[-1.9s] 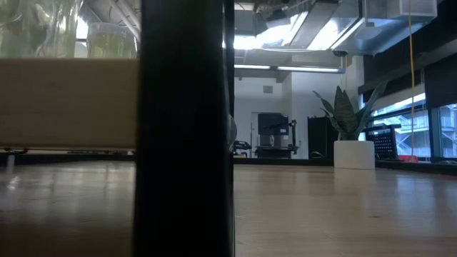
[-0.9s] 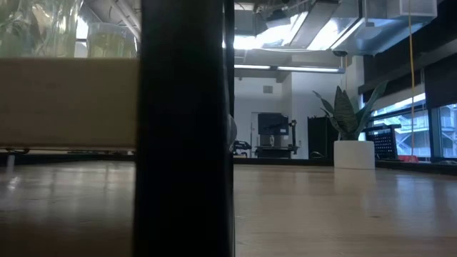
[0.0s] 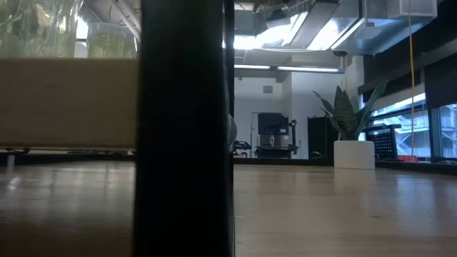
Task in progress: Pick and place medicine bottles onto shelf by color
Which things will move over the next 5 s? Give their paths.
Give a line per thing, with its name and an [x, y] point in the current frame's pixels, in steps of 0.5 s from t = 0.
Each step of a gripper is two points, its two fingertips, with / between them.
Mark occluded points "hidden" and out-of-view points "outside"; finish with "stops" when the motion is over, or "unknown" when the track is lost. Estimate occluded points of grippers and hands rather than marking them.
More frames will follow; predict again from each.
robot's left gripper: outside outside outside outside outside outside outside [49, 13]/outside outside outside outside

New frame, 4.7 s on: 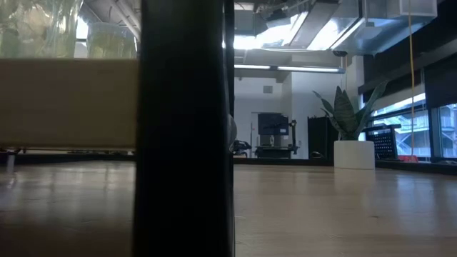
robot's left gripper: outside outside outside outside outside [106, 3]/[106, 3] [116, 30]/[116, 30] [119, 51]/[119, 51] [121, 54]/[121, 54] stops
robot's right gripper: outside outside outside outside outside outside [370, 9]/[370, 9] [363, 40]/[363, 41] [374, 52]/[374, 53] [384, 70]/[384, 70] [386, 103]/[386, 104]

